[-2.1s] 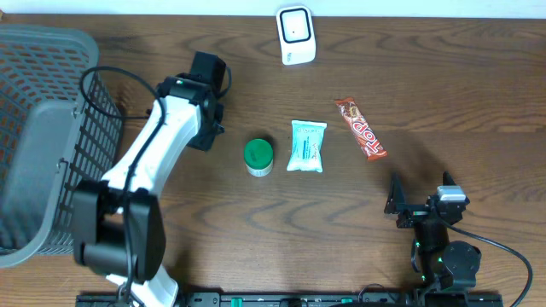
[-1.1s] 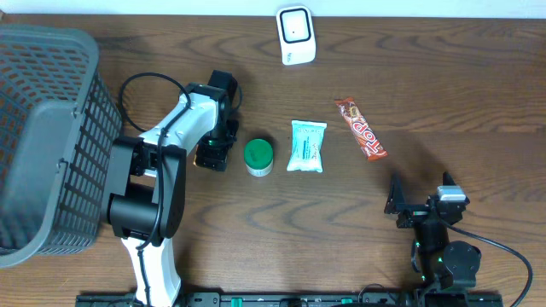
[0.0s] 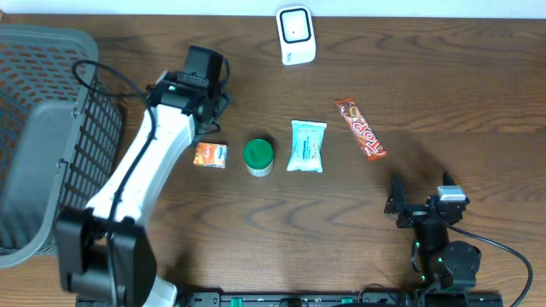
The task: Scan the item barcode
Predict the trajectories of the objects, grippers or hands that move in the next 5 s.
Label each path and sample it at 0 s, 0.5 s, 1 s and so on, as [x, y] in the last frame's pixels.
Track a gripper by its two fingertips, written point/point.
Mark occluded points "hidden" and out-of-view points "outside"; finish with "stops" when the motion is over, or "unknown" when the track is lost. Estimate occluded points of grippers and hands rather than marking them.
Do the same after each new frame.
robot's left gripper: [190, 125]/[213, 97] [141, 103]/[177, 70] [46, 104]/[85, 55] outside outside outside outside outside outside stops
robot's right gripper: [394, 174]/[440, 173] [394, 174]/[440, 173] [394, 174]/[440, 173] [402, 173]/[451, 173] [394, 173]/[443, 169] [370, 183]/[410, 172] [367, 145]/[406, 142] [339, 127]/[362, 129] [310, 144]/[346, 150] [305, 143]/[338, 151] [309, 156]/[342, 167]

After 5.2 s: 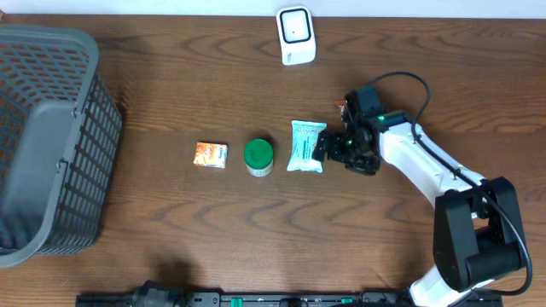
light teal wipes pack: [306, 146] [306, 146] [307, 146] [309, 146] [301, 127] [291, 108] [279, 86] [260, 70] [242, 78] [247, 76] [259, 72]
robot's right gripper: [313, 156]/[349, 167] [303, 128]/[342, 137] [289, 139]/[326, 147] [301, 144]/[320, 147] [293, 141]/[302, 142] [287, 104]/[288, 104] [271, 85]/[270, 83] [249, 76]/[248, 74] [235, 86]/[234, 83] [246, 79]/[245, 76] [257, 76]/[257, 73]

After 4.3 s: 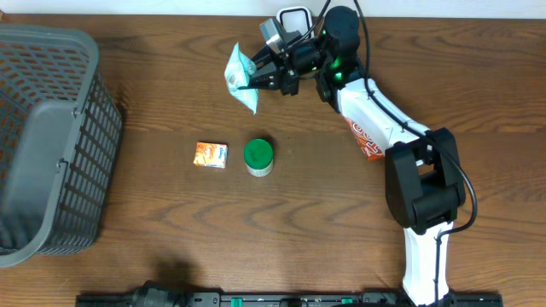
light teal wipes pack: [241, 78] [254, 74] [271, 73] [285, 77] [286, 82] [254, 81] [240, 82] [247, 75] [308, 49] [322, 52] [323, 89]
robot's right gripper: [239, 84]/[238, 81] [254, 74]/[253, 71] [263, 77]/[262, 74] [282, 80]/[281, 78] [281, 82]/[280, 80] [247, 85]/[246, 82] [234, 88]/[233, 85] [239, 85]/[238, 82] [304, 48]/[304, 46] [316, 51]/[316, 50] [320, 103]/[322, 104]

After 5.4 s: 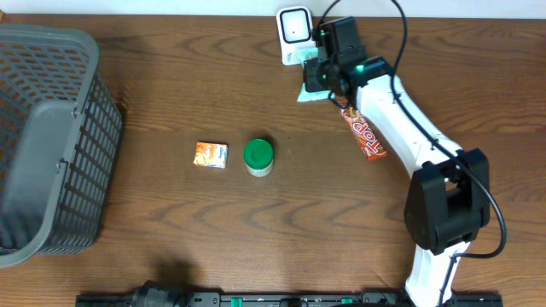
light teal wipes pack: [314, 75] [305, 21] [296, 37] [300, 39] [320, 59] [398, 93] [516, 120] hidden [544, 200] hidden hidden
robot's right gripper: [311, 71]/[313, 71] [304, 23]/[307, 23] [296, 33]/[299, 33] [303, 32]/[306, 31] [307, 56]/[310, 56] [397, 93]/[400, 93] [532, 125]/[535, 127] outside outside [542, 168]/outside outside

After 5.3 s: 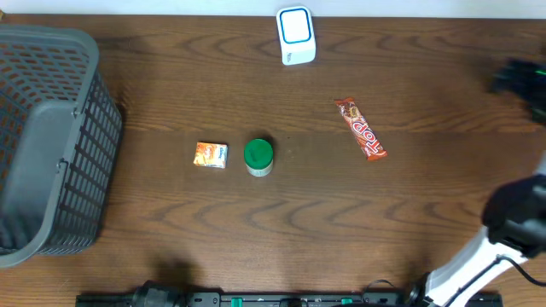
red TOP candy bar: [361, 129] [361, 129] [361, 129] [361, 129] [359, 130] [354, 131] [363, 114] [349, 115] [325, 126] [314, 130] [326, 137]
robot's right gripper: [482, 87]/[523, 112] [340, 113]/[372, 108] [338, 135]/[363, 131] [345, 137]/[371, 132] [351, 133]/[376, 129] [357, 144]/[357, 144] [365, 129]/[365, 129] [341, 121]/[341, 121] [326, 132]/[326, 132] [314, 127]/[314, 127] [320, 131]/[320, 131]

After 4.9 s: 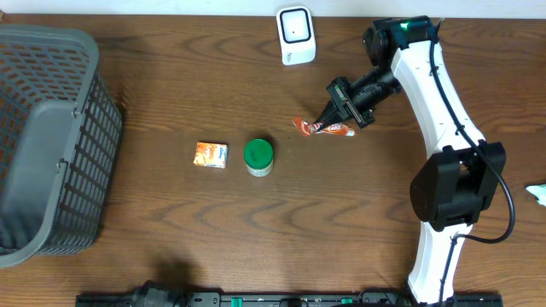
red TOP candy bar: [324, 128] [334, 174] [337, 196] [339, 205] [340, 203] [349, 196] [354, 189] [356, 187] [356, 187] [352, 183] [336, 165]
robot's right gripper: [315, 128]/[315, 128] [322, 179]/[322, 179] [326, 183]/[328, 185] [324, 143]/[343, 156] [327, 180]/[356, 175] [336, 202]/[362, 187] [331, 155]/[341, 149] [344, 175]/[344, 175] [348, 188]/[348, 188] [342, 179]/[342, 179] [315, 154]/[315, 154]

